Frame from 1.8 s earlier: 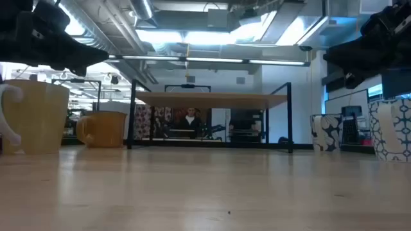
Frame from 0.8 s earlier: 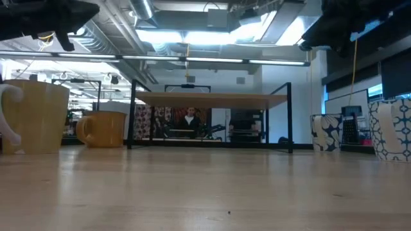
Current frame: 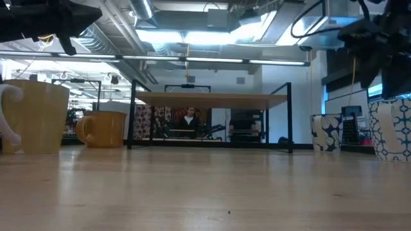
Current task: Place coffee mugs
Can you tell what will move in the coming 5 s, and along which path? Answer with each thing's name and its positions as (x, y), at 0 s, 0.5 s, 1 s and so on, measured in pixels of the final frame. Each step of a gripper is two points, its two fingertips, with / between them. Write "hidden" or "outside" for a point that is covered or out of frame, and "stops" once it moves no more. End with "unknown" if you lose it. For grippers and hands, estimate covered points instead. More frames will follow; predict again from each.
blue and white geometric mug: (393, 130) (394, 130) (387, 128) (321, 82) (271, 52) (267, 65) (263, 78) (263, 80) (260, 81) (257, 82) (256, 82)
robot's left gripper: (102, 12)/(102, 11) (103, 15)/(103, 14) (103, 16)/(103, 16) (103, 16)/(103, 15) (103, 16)/(103, 15) (104, 19)/(104, 18) stops
robot's right gripper: (364, 89)/(384, 97) (363, 118)/(378, 122) (363, 118)/(365, 119) (297, 59)/(298, 59) (254, 41)/(255, 42) (253, 66)/(253, 66) (253, 74)/(253, 74) (253, 78)/(254, 78) (251, 77)/(254, 78) (247, 76)/(252, 77) (244, 69)/(252, 72)

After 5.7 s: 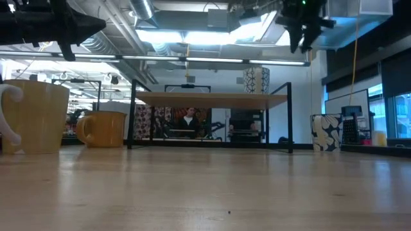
blue and white floral mug: (326, 133) (326, 133) (326, 133) (326, 133) (330, 131) (335, 129) (326, 115) (310, 94) (293, 73) (267, 59) (234, 52)
robot's right gripper: (293, 55)/(302, 55) (311, 89)/(322, 88) (313, 108)/(325, 108) (312, 120)/(324, 120) (316, 126)/(325, 126) (321, 126)/(322, 126) (321, 108)/(321, 108) (315, 89)/(315, 89) (302, 60)/(302, 60) (250, 43)/(250, 44) (226, 37)/(226, 37)

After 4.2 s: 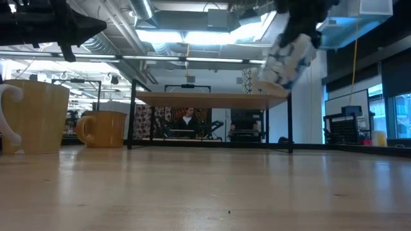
blue and white floral mug: (286, 64) (254, 56) (227, 49) (222, 49) (227, 72) (230, 80) (230, 81) (226, 81) (223, 81) stops
robot's right gripper: (278, 47)/(279, 48) (238, 41)/(239, 41) (219, 33)/(220, 33) (216, 39)/(216, 40) (220, 65)/(221, 66) (223, 71)/(223, 72) (221, 76)/(222, 76) (220, 75)/(221, 76) (217, 74)/(221, 76) (212, 71)/(217, 73) (209, 31)/(215, 39)

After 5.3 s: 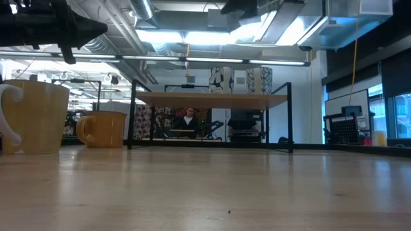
yellow polka dot mug: hidden hidden hidden hidden hidden hidden (297, 83) (286, 95) (273, 110) (259, 125) (258, 125)
robot's left gripper: (107, 27)/(107, 26) (108, 42)/(109, 36) (108, 46)/(109, 40) (108, 46)/(109, 40) (108, 46)/(109, 40) (108, 46)/(109, 40) (109, 50)/(111, 44) (110, 53)/(111, 48) stops
robot's right gripper: outside/(222, 11) outside outside outside outside outside (308, 71)/(309, 71) (259, 85)/(259, 85) (259, 110)/(259, 110) (253, 118)/(253, 119) (249, 80)/(256, 85)

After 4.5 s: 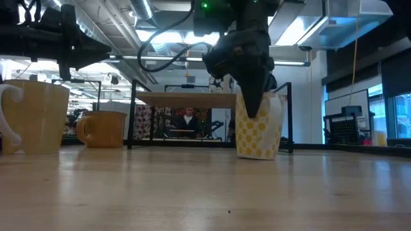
yellow polka dot mug: (259, 125) (258, 125) (256, 126) (255, 126) (254, 126) (253, 126) (246, 120) (240, 84) (221, 73) (196, 98) (179, 118)
robot's left gripper: (110, 55)/(112, 49) (110, 54)/(112, 49) (111, 56)/(112, 50) (111, 56)/(112, 50) (111, 56)/(112, 50) (111, 56)/(112, 50) (111, 56)/(112, 50) (113, 46)/(112, 38) (113, 45)/(111, 37) (112, 41)/(110, 33) (112, 40)/(110, 31)
robot's right gripper: (253, 118)/(253, 119) (249, 80)/(256, 85) (275, 44)/(288, 50) (271, 63)/(289, 79) (258, 95)/(277, 103) (257, 116)/(268, 119) (254, 113)/(257, 114) (203, 62)/(203, 62) (183, 62)/(183, 62) (158, 73)/(158, 73) (138, 97)/(138, 97)

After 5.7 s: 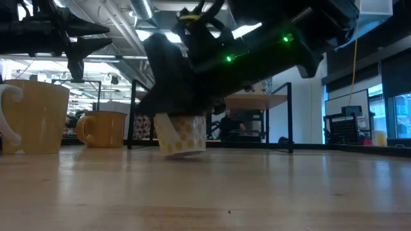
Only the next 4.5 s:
yellow polka dot mug: (180, 123) (192, 123) (206, 124) (209, 124) (209, 124) (209, 124) (209, 124) (209, 124) (205, 124) (202, 124)
robot's right gripper: (139, 112)/(149, 114) (174, 127)/(184, 127) (185, 129)/(197, 129) (198, 136)/(207, 132) (244, 131)/(250, 129) (206, 84)/(226, 99) (214, 106)/(233, 115) (215, 105)/(232, 108) (215, 111)/(232, 114) (211, 118)/(220, 119)

